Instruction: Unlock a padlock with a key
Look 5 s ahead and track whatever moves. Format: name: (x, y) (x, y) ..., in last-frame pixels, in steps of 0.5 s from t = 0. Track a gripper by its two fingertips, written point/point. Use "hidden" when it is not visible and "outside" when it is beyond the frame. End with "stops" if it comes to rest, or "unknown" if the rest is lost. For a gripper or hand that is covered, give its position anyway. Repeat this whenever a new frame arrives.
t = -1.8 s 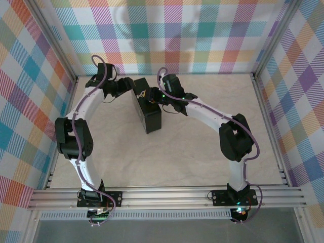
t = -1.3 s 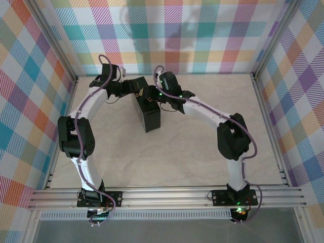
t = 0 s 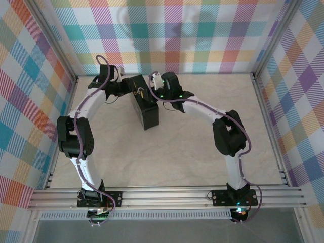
small black padlock: (143, 93) (142, 95) (140, 95) hidden hidden hidden (146, 93) (159, 96) (190, 118) (189, 121) (189, 121)
silver keys on a ring: hidden hidden (144, 101) hidden hidden hidden (145, 87) (157, 90) hidden (193, 129) (193, 129)
robot's left gripper: (133, 88)/(136, 87) (133, 89)/(136, 87) (133, 89)/(136, 88) (133, 89)/(136, 88) (133, 89)/(136, 88) (133, 89)/(137, 88) (134, 90)/(138, 89) (135, 93)/(140, 91) (132, 91)/(139, 89) (123, 90)/(131, 88) (110, 110)/(119, 106)
robot's right gripper: (143, 90)/(146, 89) (140, 99)/(145, 92) (141, 86)/(148, 81) (138, 98)/(145, 92) (140, 96)/(147, 91) (146, 93)/(149, 91) (150, 92)/(152, 92) (161, 95)/(163, 95) (191, 115)/(194, 115) (183, 112)/(196, 110) (152, 110)/(168, 104)

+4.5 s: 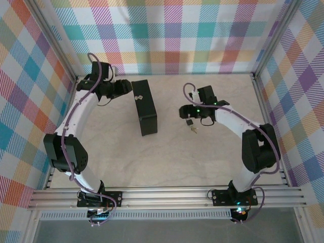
black tin box with painted lid: (145, 107) (145, 107) (145, 107) (145, 107) (146, 107) (152, 105) (157, 105) (158, 106) (158, 108) stops
robot's left gripper: (123, 91)/(131, 88) (110, 110)/(119, 106) (110, 113)/(118, 110) (111, 112)/(119, 108) (114, 112)/(121, 108) (140, 113)/(147, 110) (146, 111)/(153, 108) (148, 110)/(155, 108) (146, 109)/(153, 107) (143, 108)/(151, 106) (100, 115)/(117, 110)
robot's right gripper: (183, 112)/(196, 110) (151, 110)/(167, 104) (139, 109)/(156, 103) (138, 109)/(155, 103) (142, 105)/(156, 102) (157, 103)/(168, 104) (164, 103)/(173, 106) (169, 110)/(178, 115) (169, 110)/(179, 114) (176, 107)/(187, 111) (214, 102)/(230, 107)

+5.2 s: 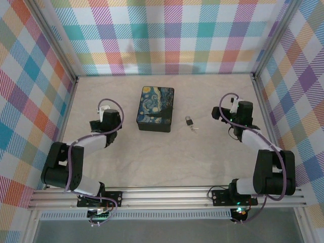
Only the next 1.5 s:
robot's right gripper: (219, 108)/(235, 111) (215, 116)/(232, 116) (215, 117)/(232, 117) unknown

